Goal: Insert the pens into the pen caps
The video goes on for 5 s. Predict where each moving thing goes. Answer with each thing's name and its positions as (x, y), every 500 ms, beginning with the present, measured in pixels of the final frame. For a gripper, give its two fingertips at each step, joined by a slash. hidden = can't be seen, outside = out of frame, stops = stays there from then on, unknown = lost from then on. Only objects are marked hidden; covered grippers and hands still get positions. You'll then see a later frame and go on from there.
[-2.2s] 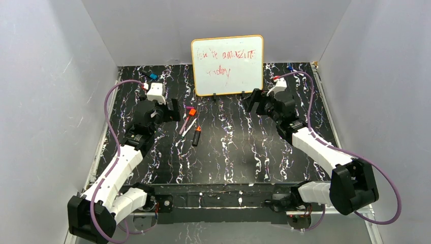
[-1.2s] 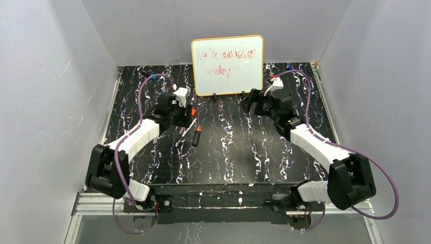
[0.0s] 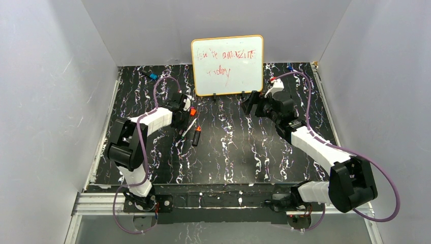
pink pen: (185, 125) (185, 125) (179, 114) (159, 118) (153, 118) (154, 117) (154, 117) (154, 117) (155, 117) (162, 119) (165, 120)
translucent pink pen cap: hidden hidden hidden (174, 117) (174, 117) hidden hidden hidden (193, 111) (222, 114) (231, 123)
robot's left gripper: (180, 128)/(185, 129) (183, 127)/(183, 127) (180, 122)/(181, 123) (164, 122)/(165, 122) (153, 123)/(154, 123) (154, 122)/(155, 122) (154, 122)/(154, 122) (154, 122)/(154, 122) (154, 122)/(154, 122) (161, 122)/(162, 122) (165, 121)/(166, 121)
robot's right gripper: (241, 104)/(256, 104) (241, 104)/(256, 104) (240, 104)/(255, 104) (211, 102)/(226, 100) (181, 102)/(191, 98) (172, 109)/(179, 104) (172, 117)/(177, 113) (174, 119)/(176, 117) (185, 120)/(186, 119) (224, 115)/(224, 113) (233, 123)/(233, 122)

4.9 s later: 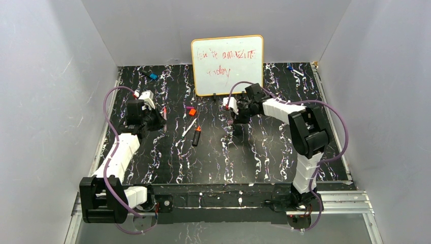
pink pen: (165, 120) (166, 119) (168, 119) (179, 117) (187, 112) (198, 116) (200, 114) (201, 111) (201, 111) (200, 111) (196, 114)
robot's left gripper: (165, 122)/(165, 121) (166, 122)/(166, 122) (167, 122)/(168, 122) (179, 118)/(180, 118) (192, 115)/(193, 115) (199, 119)/(200, 119) (200, 114)/(201, 114) (201, 112)/(202, 112) (202, 114)/(204, 114) (204, 116)/(205, 116) (203, 121)/(204, 121)
robot's right gripper: (233, 122)/(233, 121) (233, 125)/(233, 122) (232, 114)/(237, 98) (218, 95)/(230, 100) (202, 105)/(211, 109) (202, 99)/(209, 99) (199, 103)/(206, 103) (200, 105)/(204, 105) (200, 107)/(200, 107) (199, 107)/(199, 107) (205, 100)/(217, 103)

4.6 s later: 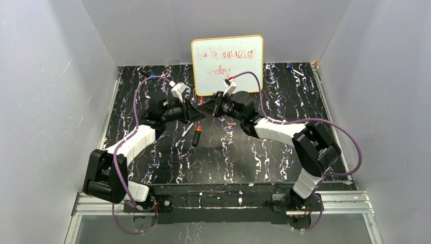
pink pen: (200, 111) (196, 114) (191, 117) (191, 117) (191, 117) (193, 117) (196, 116) (201, 115) stops
translucent pink pen cap: (232, 124) (232, 124) (232, 124) (232, 124) (232, 124) (221, 109) (210, 94) (204, 95) (201, 98) (204, 100) (205, 100)
robot's left gripper: (204, 116)/(206, 116) (204, 119)/(204, 120) (196, 122)/(197, 122) (194, 122)/(194, 122) (193, 123)/(194, 123) (193, 123)/(194, 123) (193, 123)/(193, 123) (202, 121)/(202, 122) (205, 119)/(206, 119) stops
robot's right gripper: (199, 107)/(199, 107) (199, 103)/(211, 105) (231, 99)/(238, 112) (231, 119)/(233, 126) (233, 120)/(235, 126) (233, 124)/(234, 126) (230, 121)/(230, 122) (209, 89)/(210, 89) (204, 92)/(204, 92) (202, 96)/(203, 96) (205, 97)/(206, 97)

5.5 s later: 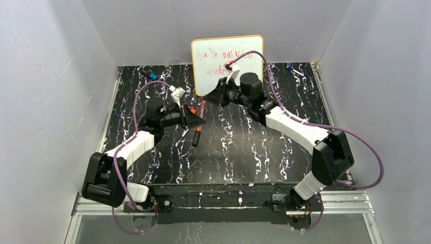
pink pen: (201, 115) (201, 115) (201, 115) (200, 116) (199, 118) (199, 117) (199, 117) (198, 117) (197, 113) (196, 107) (200, 110)
translucent pink pen cap: (204, 101) (203, 102) (203, 102) (203, 103) (202, 105) (201, 106) (201, 105) (198, 106) (196, 102) (194, 95) (198, 98)
robot's left gripper: (205, 121)/(206, 121) (205, 121)/(206, 121) (205, 121)/(206, 122) (205, 122)/(205, 122) (202, 122)/(203, 123) (202, 119)/(203, 119) (203, 119)/(203, 120) (202, 118)/(202, 119) (199, 112)/(200, 112) (202, 111)/(202, 111) (205, 114)/(206, 115)
robot's right gripper: (204, 97)/(205, 97) (204, 98)/(205, 98) (205, 97)/(205, 97) (203, 101)/(204, 101) (201, 105)/(202, 104) (200, 103)/(201, 102) (200, 104)/(201, 103) (196, 105)/(197, 104) (194, 117)/(198, 114) (196, 115)/(203, 109) (202, 104)/(205, 96)

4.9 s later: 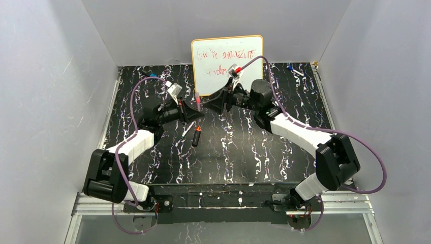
pink pen: (199, 109) (202, 113) (203, 114) (203, 113) (203, 111) (202, 110) (201, 107) (199, 106) (198, 106) (197, 106) (191, 108)
translucent pink pen cap: (197, 96) (201, 102) (203, 103) (203, 101) (203, 99) (203, 97) (202, 95) (201, 94) (200, 94) (199, 94) (191, 96)
robot's left gripper: (204, 113)/(204, 114) (207, 116)/(208, 117) (208, 117)/(208, 117) (208, 117)/(208, 118) (208, 116)/(208, 117) (207, 111)/(207, 111) (205, 109)/(206, 110) (203, 108)/(203, 108) (202, 108)/(202, 108) (200, 113)/(200, 113) (191, 113)/(192, 113)
robot's right gripper: (203, 105)/(208, 97) (199, 104)/(202, 96) (197, 98)/(199, 91) (197, 95)/(197, 93) (197, 94)/(197, 93) (198, 90)/(199, 89) (196, 89)/(197, 87) (196, 88)/(196, 87) (195, 89)/(196, 87) (192, 93)/(193, 92) (188, 104)/(190, 100)

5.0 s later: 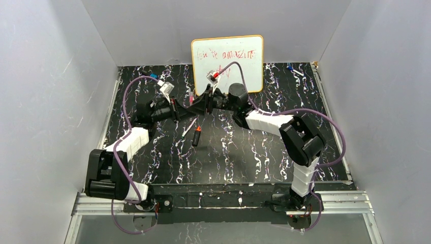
pink pen: (191, 108) (177, 114) (167, 119) (162, 125) stops
translucent pink pen cap: (191, 96) (177, 103) hidden hidden hidden hidden hidden hidden hidden hidden hidden
white pen: (189, 127) (189, 127) (189, 127) (189, 127) (189, 127) (189, 127) (189, 127) (189, 127) (191, 124) (193, 119) (202, 114)
robot's left gripper: (195, 112)/(195, 112) (179, 119)/(180, 119) (164, 132)/(165, 132) (161, 132)/(164, 132) (161, 131)/(167, 131) (177, 120)/(185, 122) (181, 123)/(188, 126) (184, 132)/(189, 134) (186, 134)/(186, 134) (187, 130)/(187, 130) (191, 125)/(191, 125)
robot's right gripper: (187, 108)/(189, 104) (203, 87)/(206, 84) (214, 104)/(217, 101) (216, 108)/(220, 105) (217, 110)/(221, 107) (217, 111)/(221, 108) (217, 112)/(221, 109) stops

